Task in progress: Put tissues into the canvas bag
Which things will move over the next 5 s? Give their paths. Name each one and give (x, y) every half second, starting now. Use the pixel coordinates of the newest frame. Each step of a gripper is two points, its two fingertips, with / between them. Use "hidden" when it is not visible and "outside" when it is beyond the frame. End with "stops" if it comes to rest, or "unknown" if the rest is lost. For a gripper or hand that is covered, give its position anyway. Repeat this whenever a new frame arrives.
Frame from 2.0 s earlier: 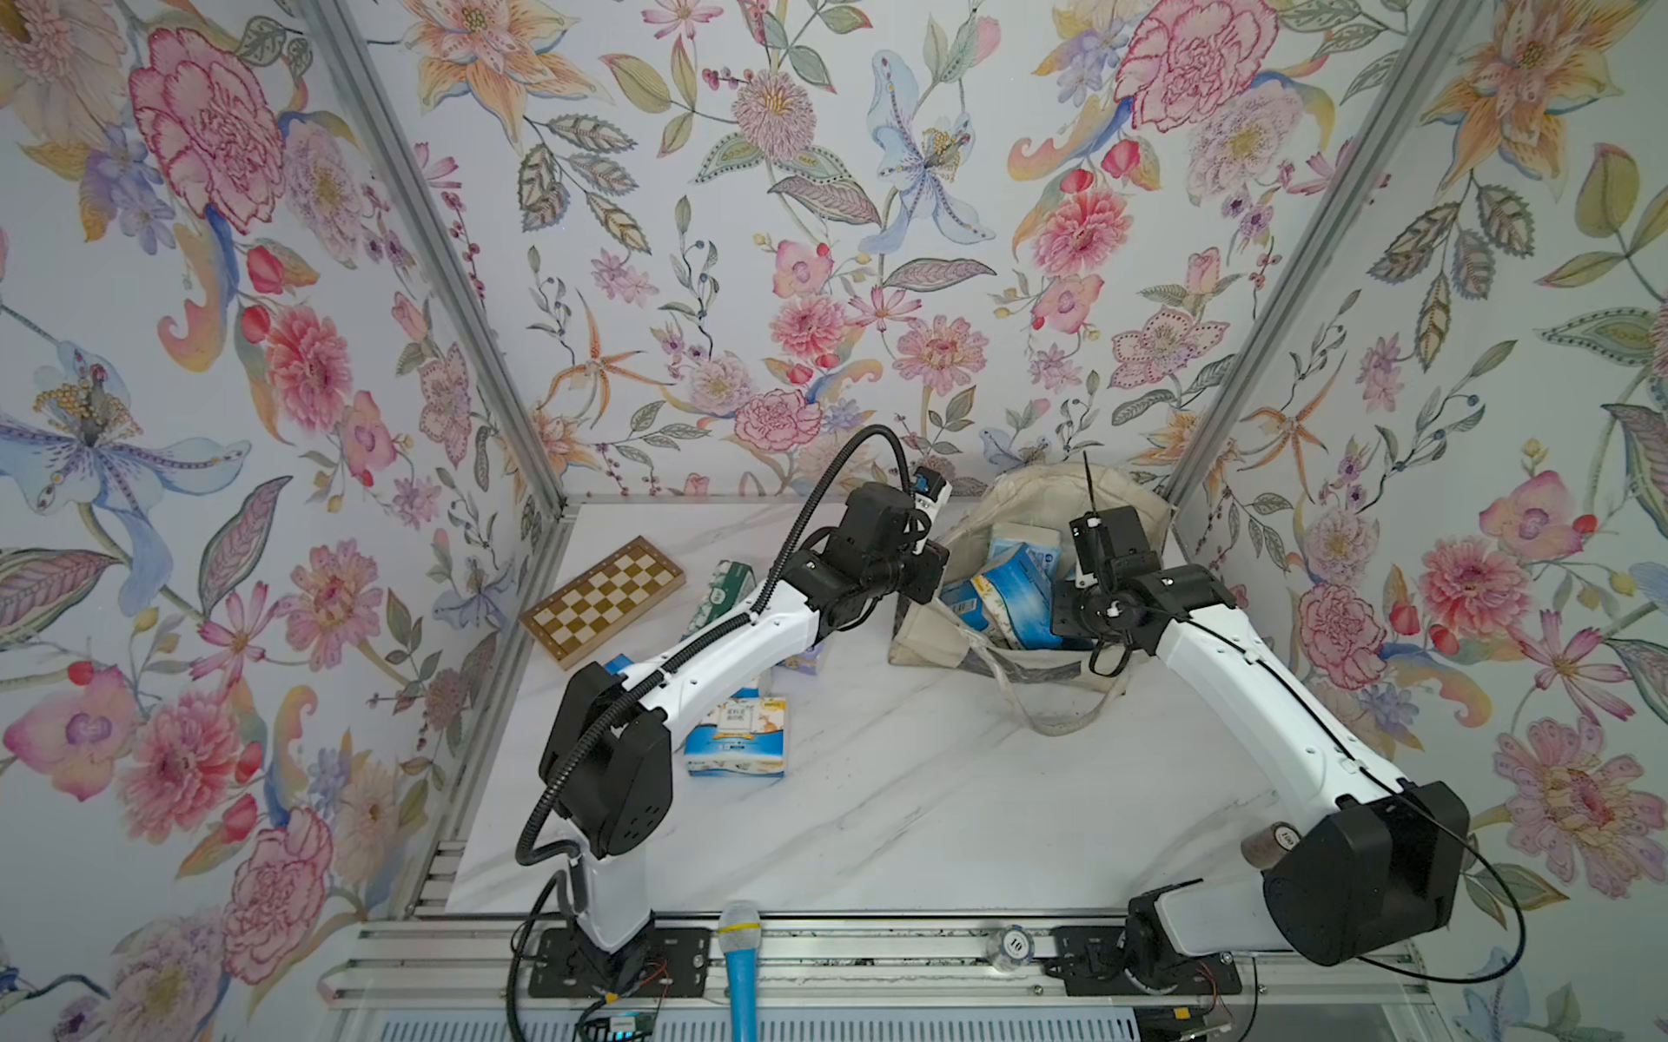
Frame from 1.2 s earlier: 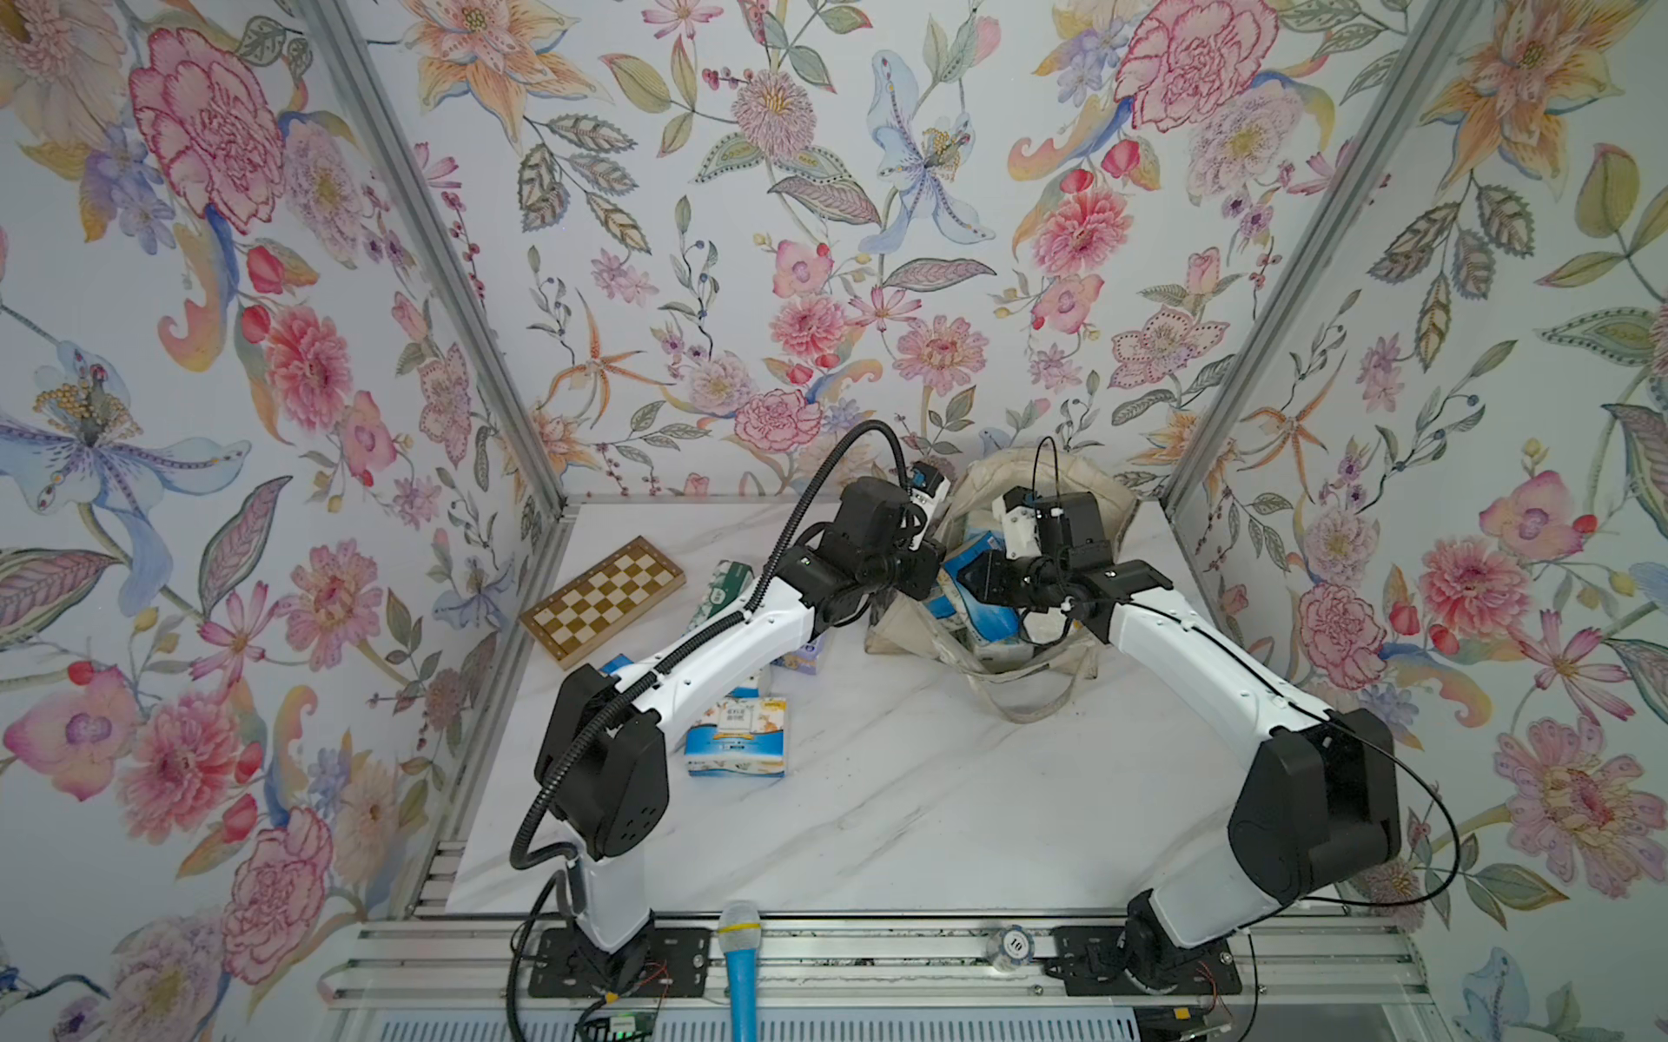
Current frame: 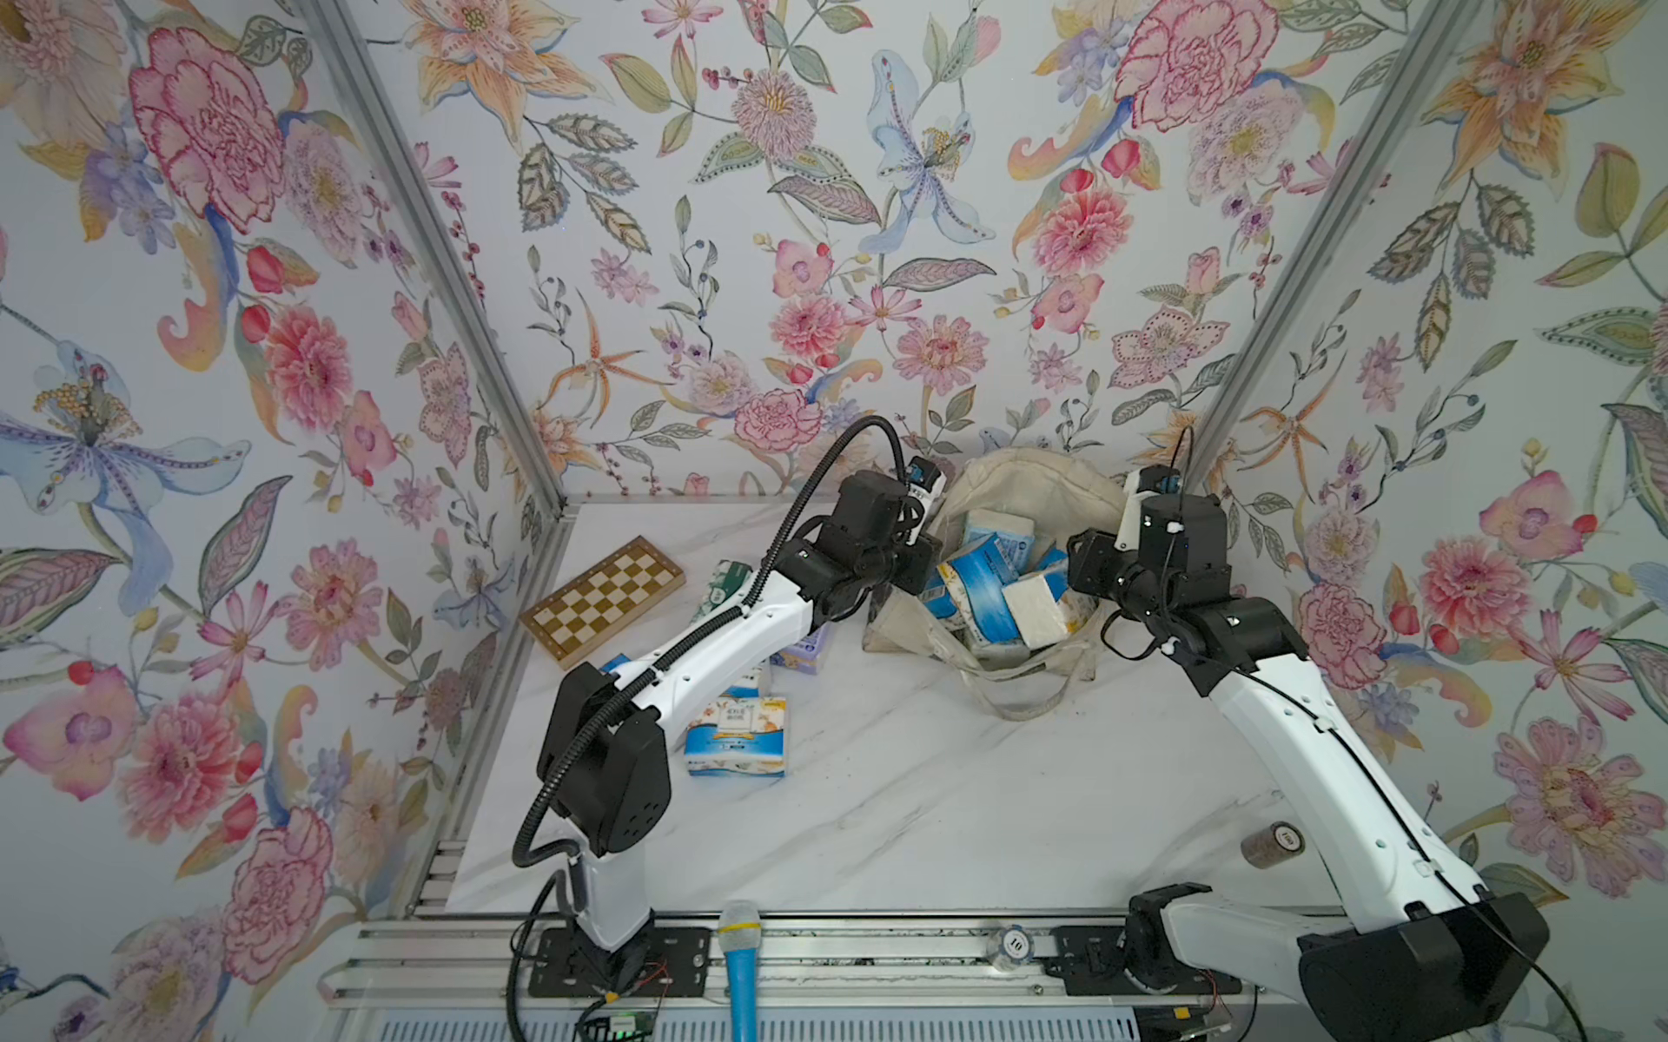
green and white tissue pack: (725, 597) (725, 597) (725, 597) hidden hidden (725, 597) (725, 597) (723, 597) (800, 512) (952, 472) (992, 504)
robot's left gripper: (929, 541)/(930, 542) (930, 541)/(931, 542) (891, 526)/(897, 528) (850, 516)/(900, 537) (752, 578)/(816, 594) (704, 592)/(763, 597) (704, 607)/(749, 610) (718, 609)/(739, 611) (739, 515)/(759, 518) (957, 438)/(975, 450) (976, 538)/(992, 548)
robot's right gripper: (1070, 540)/(1096, 546) (1104, 564)/(1123, 571) (1131, 591)/(1132, 592) (1123, 606)/(1124, 607) stops

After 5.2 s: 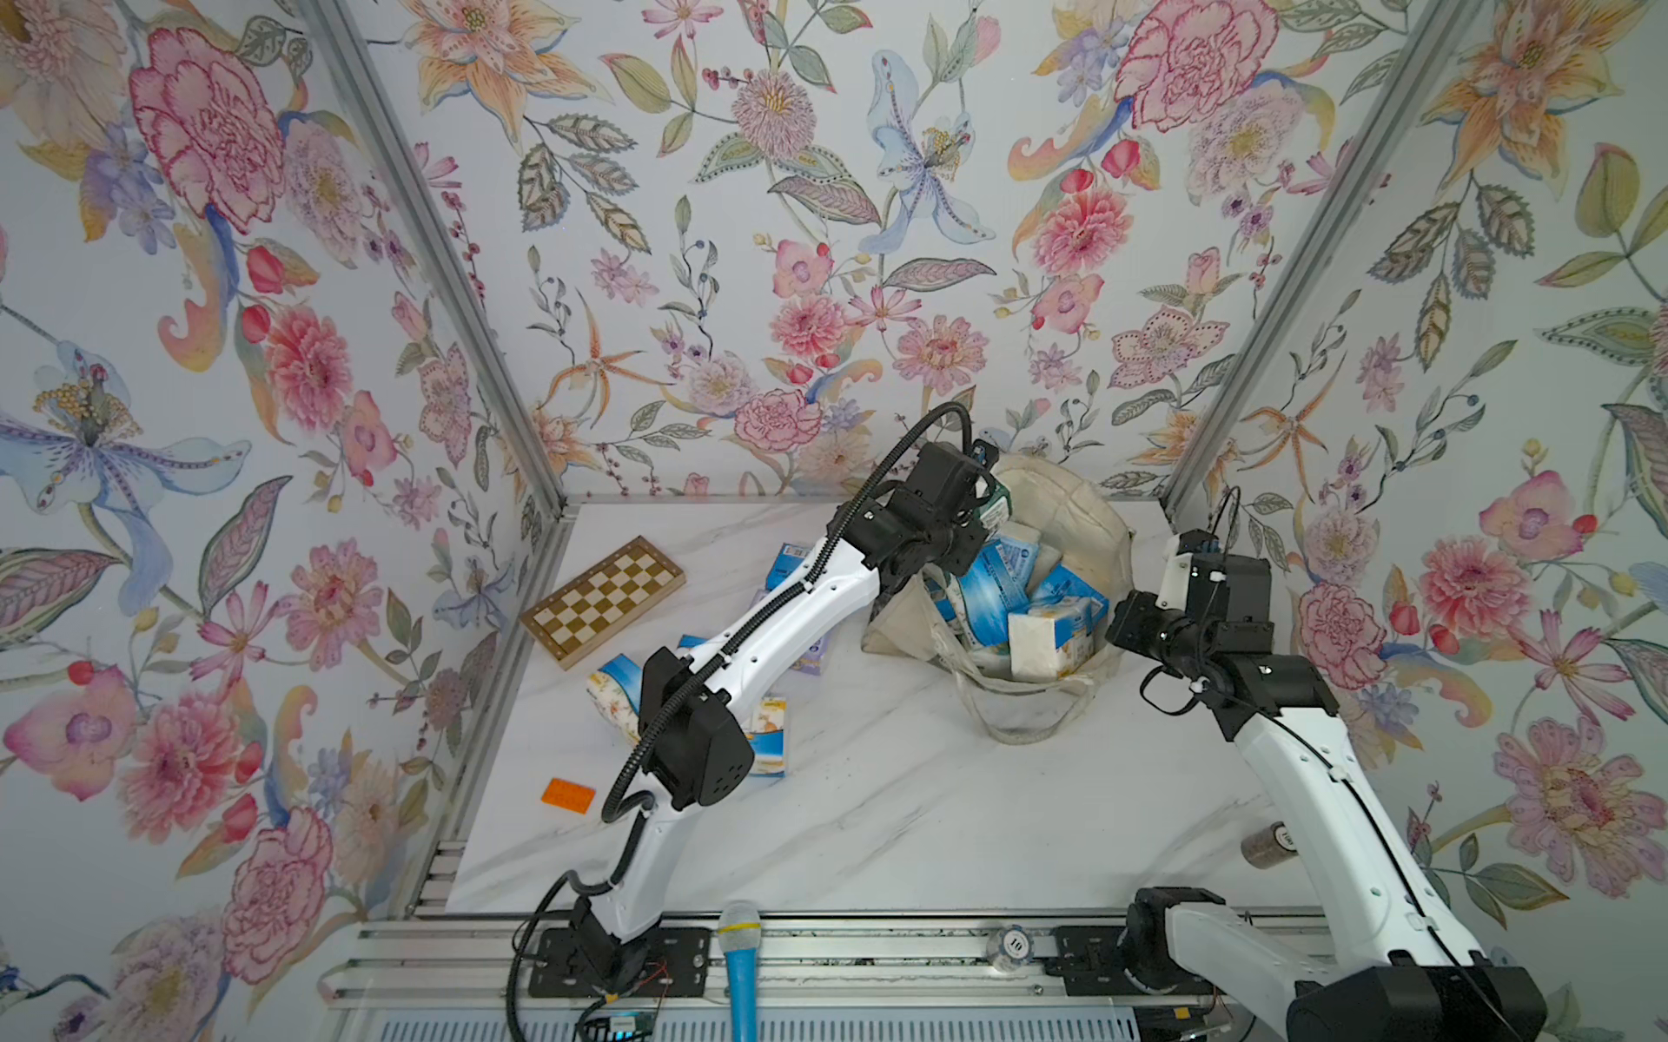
green and white tissue pack: (975, 518) hidden hidden hidden hidden (941, 560) stops
robot's left gripper: (952, 522)/(969, 532) (934, 532)/(950, 543) (924, 554)/(938, 566) (915, 559)/(938, 579) (924, 529)/(963, 555) (876, 460)/(924, 483) (719, 552)/(773, 561) (654, 673)/(717, 657) (622, 712)/(686, 673) (610, 738)/(666, 691) (610, 726)/(664, 682)
robot's right gripper: (1118, 603)/(1119, 604) (1113, 600)/(1114, 601) (1109, 601)/(1110, 601) (1108, 601)/(1110, 601) (1109, 601)/(1110, 601) (1109, 601)/(1110, 601) (1108, 601)/(1110, 601) (1093, 596)/(1094, 597) (1080, 591)/(1081, 592) stops

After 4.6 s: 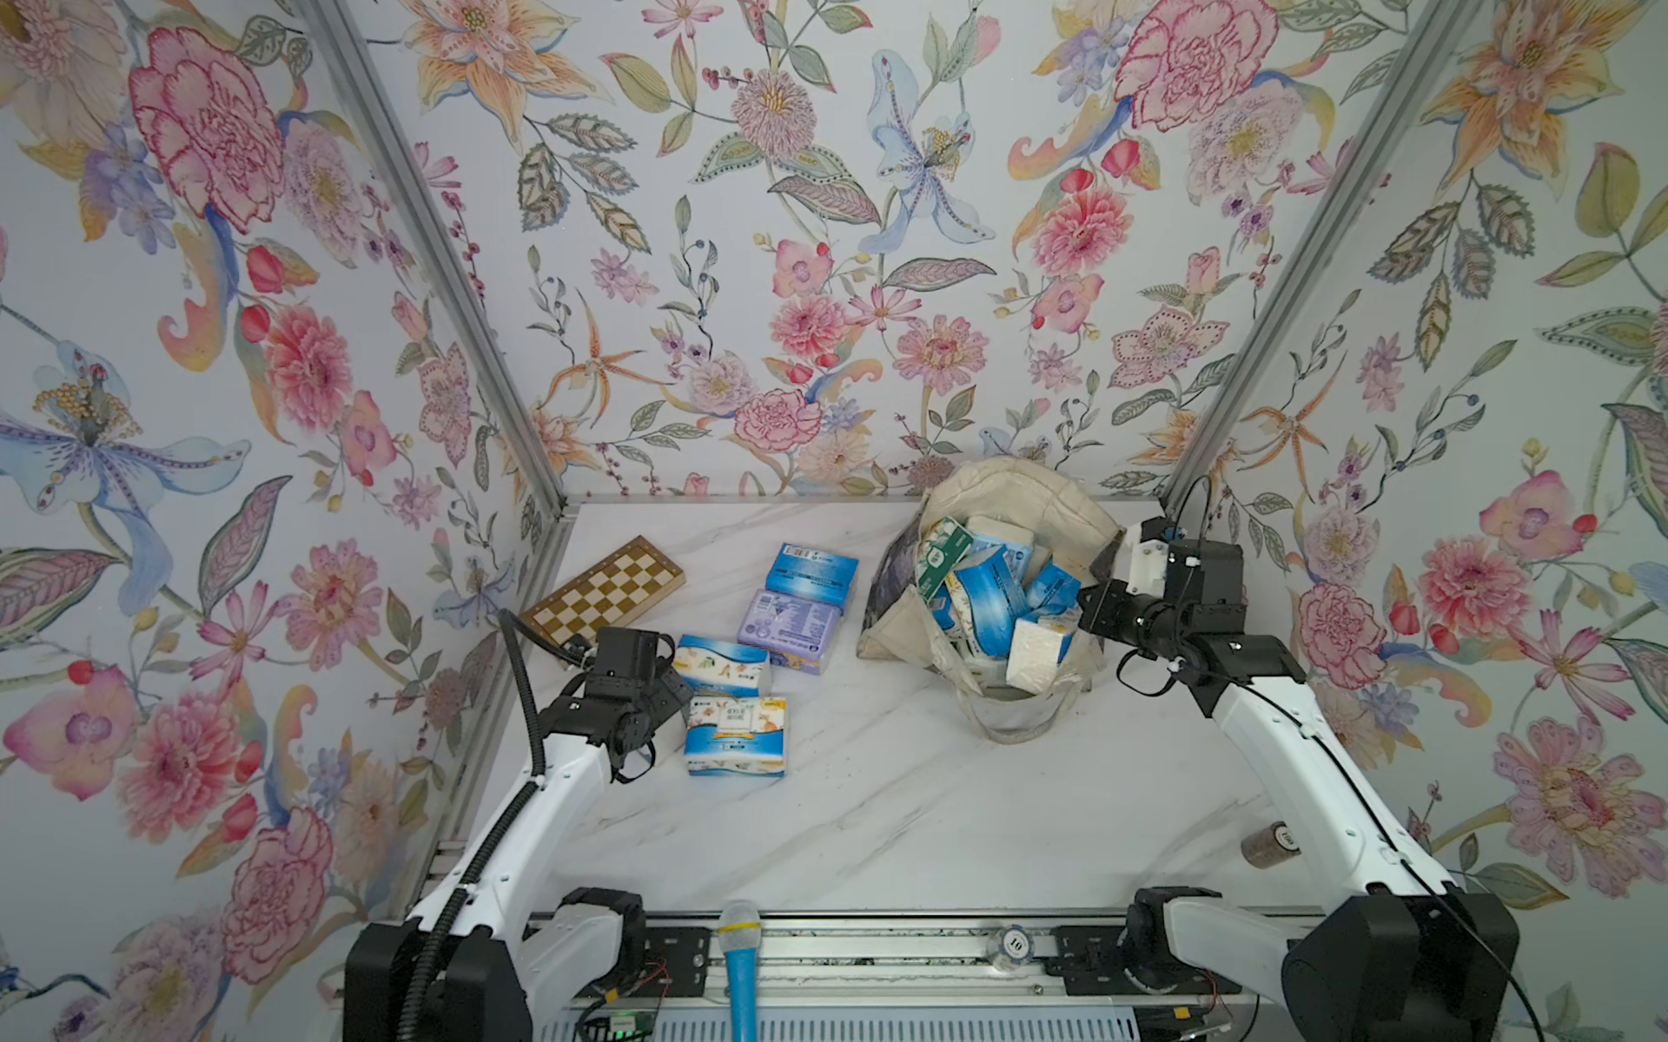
blue soft tissue pack: hidden (636, 706) (639, 709) (636, 685) (631, 586) (847, 443) (951, 496) (1035, 541) (1038, 551) stops
robot's left gripper: (613, 732)/(668, 686) (610, 724)/(664, 680) (622, 713)/(655, 690) (619, 690)/(644, 673) (610, 594)/(637, 578) (833, 443)/(862, 442) (1024, 488)/(1049, 495) (1019, 533)/(1043, 536) (1024, 554)/(1048, 556) (1019, 556)/(1058, 561) (1004, 486)/(1047, 503)

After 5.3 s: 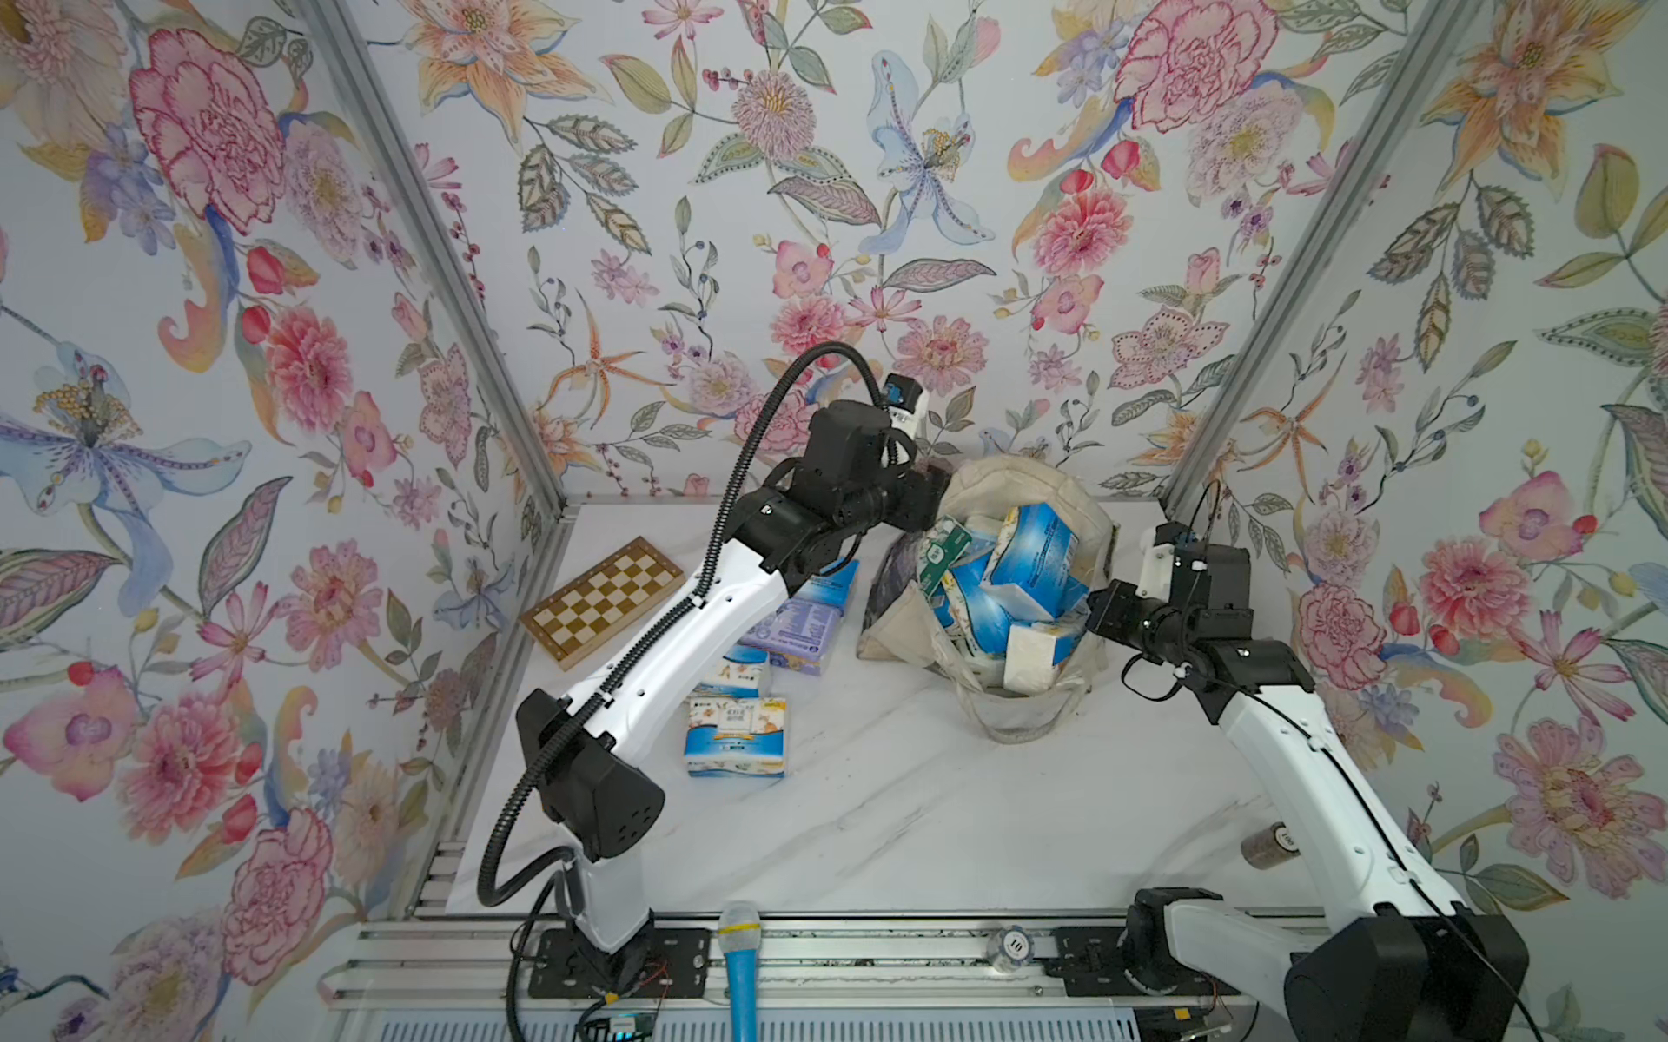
robot's left gripper: (900, 461)/(948, 478) (744, 610)/(787, 619) (736, 674)/(777, 675) (699, 709)/(739, 697) (684, 694)/(721, 678) (692, 655)/(726, 641) (681, 614)/(740, 596) (700, 633)/(754, 608) (699, 630)/(754, 605) (681, 607)/(739, 584) (667, 572)/(727, 549)
robot's right gripper: (1090, 593)/(1091, 593) (1084, 593)/(1086, 594) (1078, 594)/(1080, 595) (1078, 593)/(1080, 594) (1078, 593)/(1080, 594) (1079, 593)/(1082, 594) (1078, 593)/(1081, 594) (1080, 591)/(1082, 591) (1077, 587)/(1092, 592) (1082, 553)/(1106, 555) (829, 683)/(845, 641)

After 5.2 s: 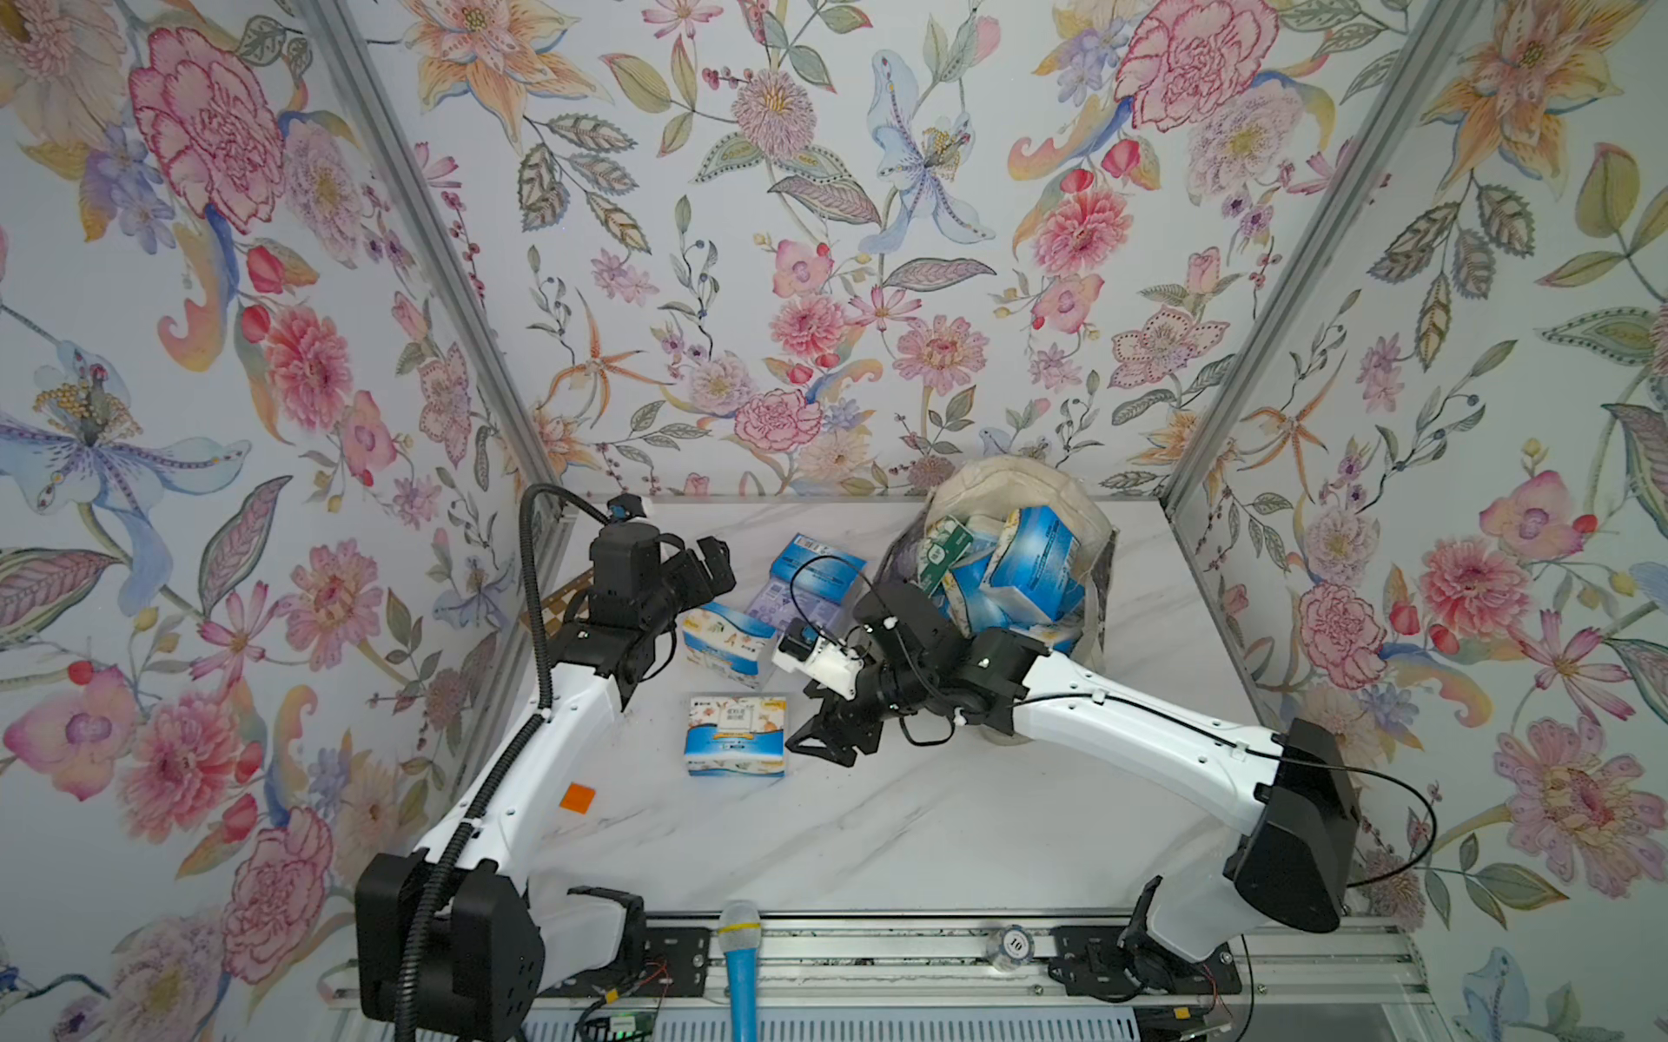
blue, white and orange tissue pack: (738, 735) (738, 735) (738, 735) (740, 739) (742, 743) (758, 689) (879, 552) (977, 575) (966, 604) (975, 612) (971, 618)
robot's left gripper: (667, 572)/(728, 549) (671, 567)/(731, 545) (665, 575)/(724, 552) (665, 578)/(723, 555) (664, 578)/(721, 555) (663, 576)/(721, 554) (721, 554)/(785, 545) (734, 551)/(796, 543) (733, 550)/(796, 542) (719, 561)/(784, 555) (714, 568)/(779, 561)
robot's right gripper: (792, 745)/(807, 695) (749, 769)/(763, 703) (743, 758)/(757, 693) (743, 757)/(757, 694) (744, 763)/(754, 712) (748, 731)/(761, 685) (924, 539)/(973, 512) (978, 591)/(1028, 576) (945, 626)/(991, 610) (954, 626)/(1006, 611) (969, 581)/(1028, 566)

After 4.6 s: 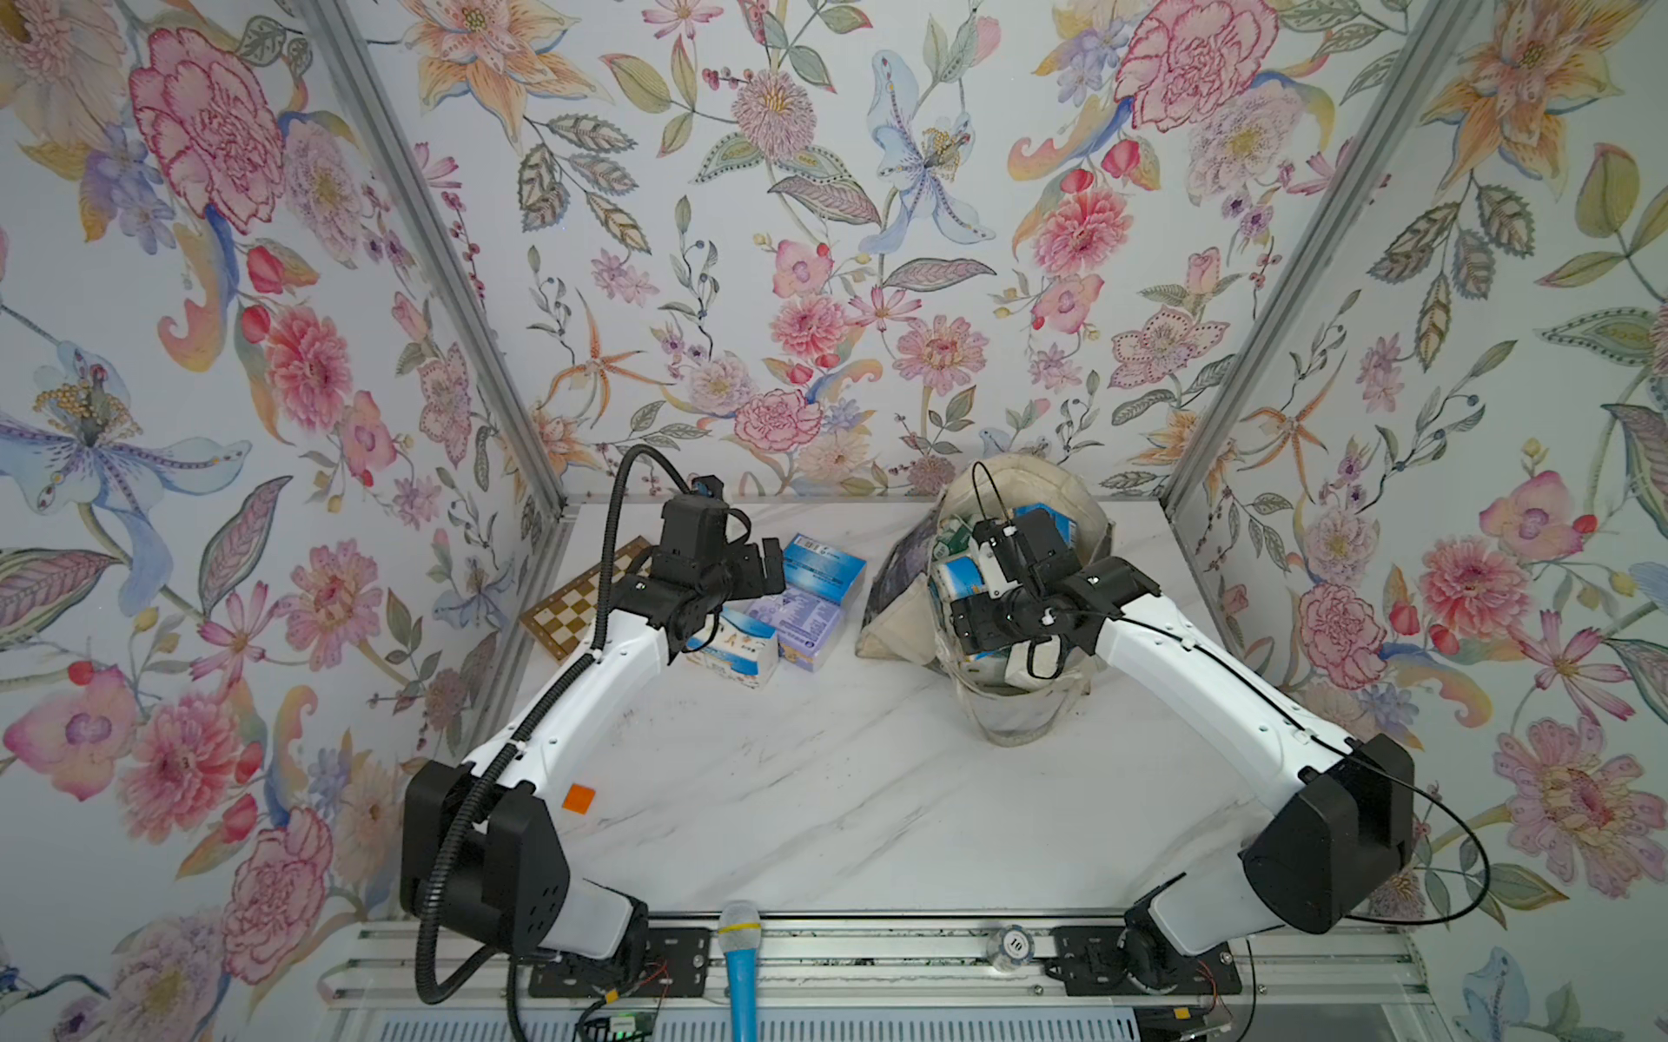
blue, white and orange tissue pack: (730, 646) (730, 646) (730, 646) (730, 646) (730, 646) (730, 646) (730, 646) (728, 648) (725, 651) (845, 593) (966, 534)
robot's left gripper: (716, 563)/(781, 556) (713, 570)/(778, 563) (695, 575)/(759, 564) (650, 578)/(715, 560) (639, 583)/(703, 563) (637, 587)/(701, 566) (637, 589)/(700, 568) (636, 593)/(700, 571) (640, 592)/(703, 572) (645, 567)/(711, 551) (737, 515)/(805, 515)
robot's right gripper: (955, 623)/(1010, 608) (969, 570)/(1028, 555) (811, 637)/(848, 583) (749, 669)/(781, 615) (731, 659)/(764, 609) (729, 659)/(762, 611) (723, 670)/(755, 625) (727, 678)/(754, 641) (730, 673)/(748, 650) (798, 554)/(823, 535) (979, 520)/(1013, 510)

